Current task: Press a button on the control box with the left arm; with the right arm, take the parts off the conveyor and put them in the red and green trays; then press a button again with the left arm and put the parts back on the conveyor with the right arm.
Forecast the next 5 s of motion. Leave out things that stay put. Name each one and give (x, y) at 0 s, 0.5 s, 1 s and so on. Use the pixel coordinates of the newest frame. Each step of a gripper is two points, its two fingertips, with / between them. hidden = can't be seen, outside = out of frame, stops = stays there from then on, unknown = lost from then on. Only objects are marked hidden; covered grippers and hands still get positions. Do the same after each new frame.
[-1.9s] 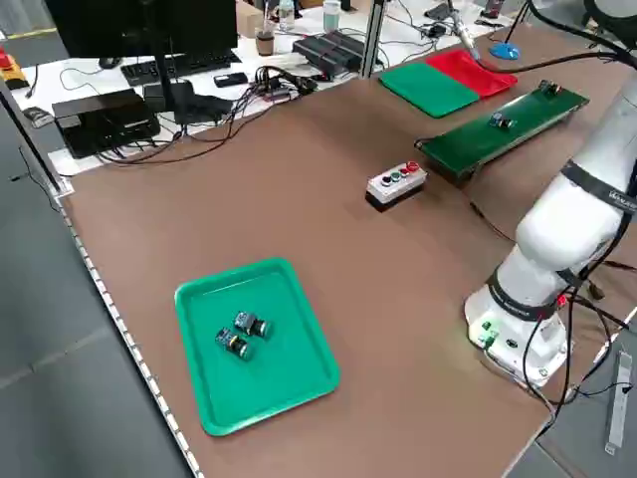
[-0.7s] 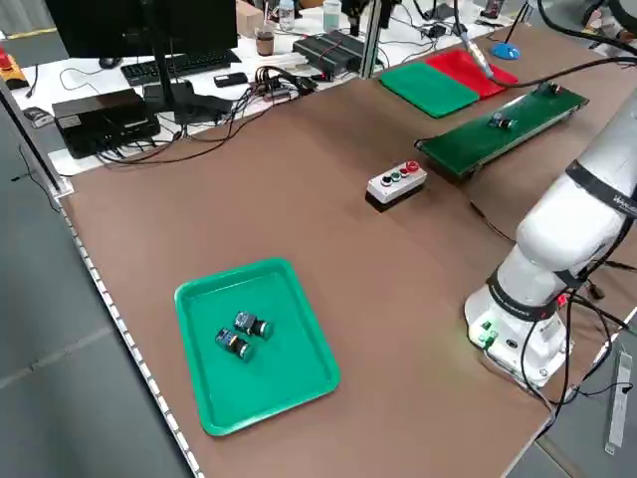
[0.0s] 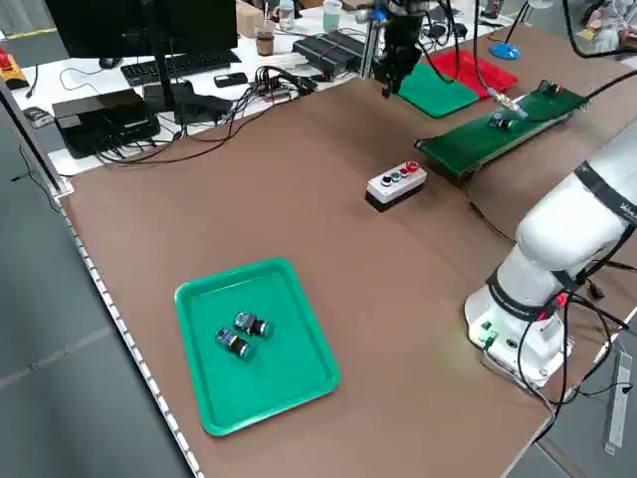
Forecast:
left gripper: (384, 97)/(388, 97) (391, 118)/(395, 118) (398, 140)/(402, 140) (404, 159)/(408, 159) (404, 167)/(408, 167) (404, 171)/(408, 171) (404, 172)/(408, 172) (404, 171)/(408, 171) (405, 164)/(409, 164) (393, 130)/(397, 130) (361, 53)/(365, 53)

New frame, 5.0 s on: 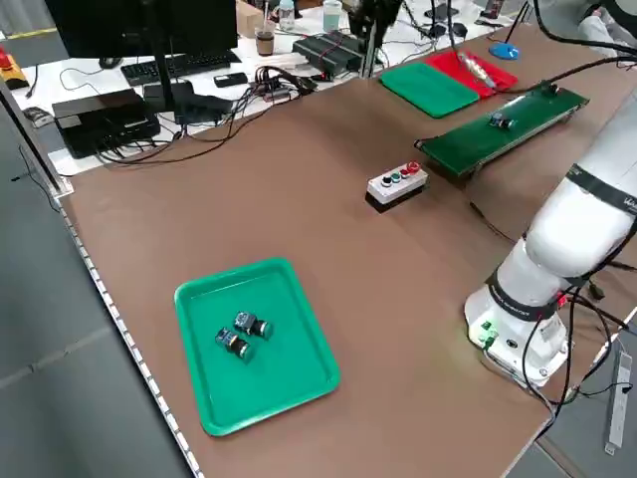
red-capped push-button part: (549, 89) (549, 89) (549, 89) (549, 89) (549, 89) (549, 89) (544, 80) (537, 70) (530, 60) (516, 63) (499, 70)
right gripper: outside outside outside (550, 75)/(555, 71) (548, 82)/(554, 78) (546, 90)/(553, 85) (539, 83)/(546, 78) (532, 73)/(539, 68) (524, 62)/(531, 58) (510, 65)/(517, 61) (493, 71)/(501, 67)

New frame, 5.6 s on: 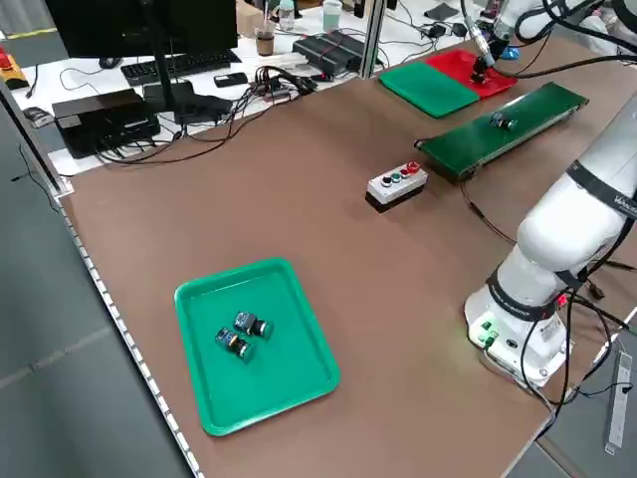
green-capped push-button part: (502, 122) (502, 122) (502, 122) (502, 122) (502, 122) (502, 122) (499, 118) (494, 110) (489, 102) (472, 89) (459, 84)
right gripper: (474, 79)/(482, 75) (478, 61)/(489, 57) (485, 62)/(498, 58) (496, 89)/(510, 85) (498, 110)/(514, 106) (498, 120)/(509, 116) (495, 122)/(503, 117) (490, 113)/(498, 108) (485, 105)/(493, 100) (467, 92)/(475, 87) (454, 87)/(462, 82)

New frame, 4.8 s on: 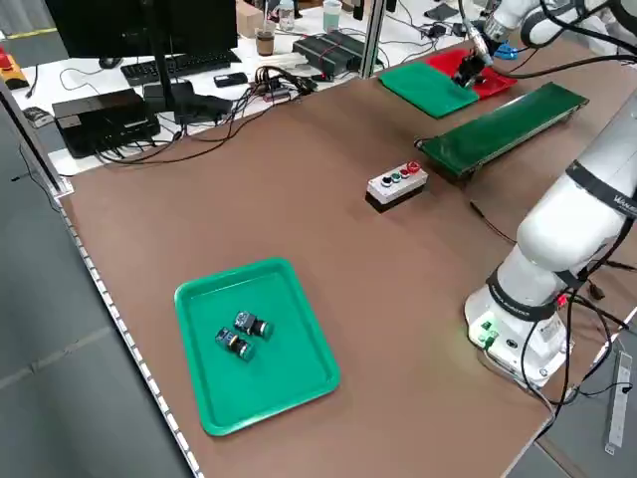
green-capped push-button part: (462, 82) (455, 88) (449, 94) stops
left gripper: outside outside outside outside outside outside outside outside outside (371, 15)/(375, 15) (380, 60)/(384, 61)
right gripper: (457, 85)/(465, 80) (451, 91)/(459, 86) (444, 96)/(453, 93) (444, 80)/(459, 79) outside outside outside outside outside outside outside

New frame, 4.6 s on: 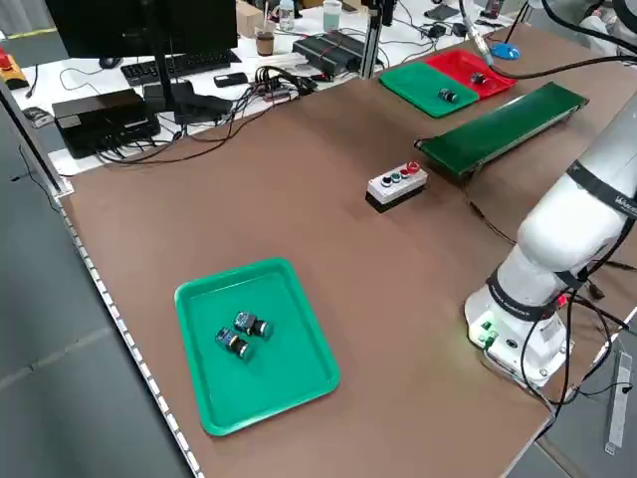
left gripper: (371, 15)/(375, 15) (382, 72)/(386, 72) (393, 128)/(397, 129) (395, 153)/(399, 153) (397, 170)/(401, 170) (398, 176)/(402, 176) (398, 177)/(402, 177) (397, 177)/(401, 177) (396, 177)/(400, 177) stops

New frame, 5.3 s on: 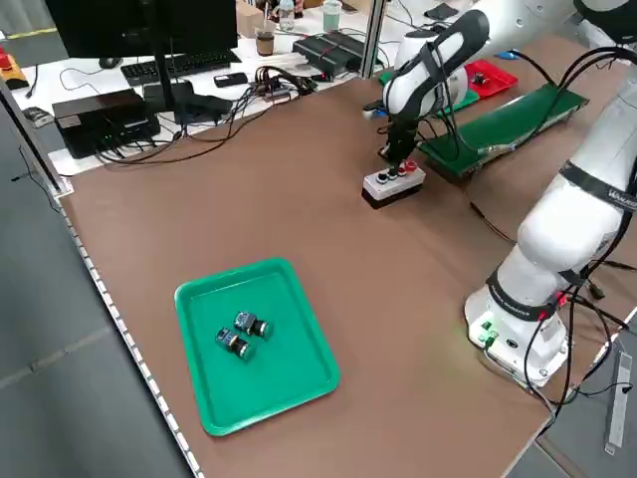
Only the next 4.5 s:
red-capped push-button part: (480, 79) (480, 79) (480, 79) (480, 79) (480, 79) (480, 79) (480, 79) (480, 79) (480, 79) (492, 61)
right gripper: outside outside outside outside outside outside (474, 69)/(486, 65) (474, 75)/(483, 71) (474, 81)/(481, 77) (486, 63)/(494, 59)

